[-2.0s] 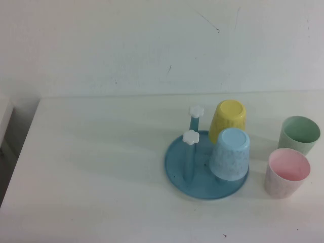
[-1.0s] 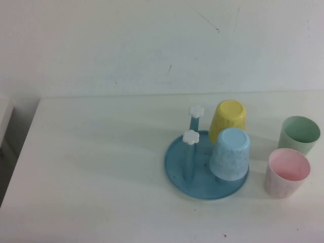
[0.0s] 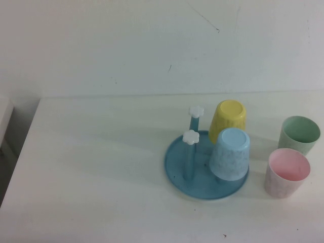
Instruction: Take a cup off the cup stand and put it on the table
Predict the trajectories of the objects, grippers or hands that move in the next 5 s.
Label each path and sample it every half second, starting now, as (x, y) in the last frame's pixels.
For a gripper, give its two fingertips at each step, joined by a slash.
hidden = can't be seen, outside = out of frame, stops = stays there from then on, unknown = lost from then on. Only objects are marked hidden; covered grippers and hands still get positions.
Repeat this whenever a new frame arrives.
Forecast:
light blue cup: (230, 154) (230, 154) (230, 154) (230, 154) (230, 154) (230, 154) (230, 154) (230, 154) (230, 154) (231, 129) (233, 97)
robot's left gripper: outside outside outside outside outside (29, 189)/(29, 189) (35, 196)/(35, 196) (40, 194)/(40, 194) (41, 194)/(41, 194) (41, 194)/(42, 194) (53, 192)/(53, 192)
robot's right gripper: outside outside outside outside outside outside (267, 144)/(267, 144) (235, 141)/(239, 131) (226, 153)/(241, 128) (226, 151)/(238, 132) (233, 103)/(249, 85)

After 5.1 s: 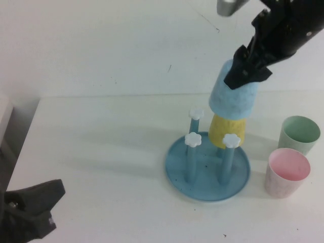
light blue cup: (234, 91) (155, 93) (92, 131) (68, 145) (89, 147) (108, 151) (126, 157) (134, 164) stops
robot's left gripper: (62, 188)/(62, 188) (58, 144)/(68, 127) (64, 144)/(73, 129) (81, 143)/(81, 143) (102, 152)/(103, 152) (113, 145)/(114, 145) (143, 163)/(143, 163) (138, 169)/(152, 177) (138, 106)/(139, 107) (88, 98)/(88, 98) (60, 151)/(60, 151)
robot's right gripper: (229, 84)/(247, 66) (159, 63)/(172, 56) (93, 108)/(102, 104) (80, 105)/(89, 99) (172, 67)/(172, 66) (318, 81)/(318, 81) outside outside outside outside outside

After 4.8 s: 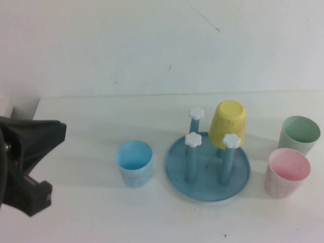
robot's left gripper: (65, 129)/(65, 129) (58, 183)/(58, 183) outside outside outside outside stops

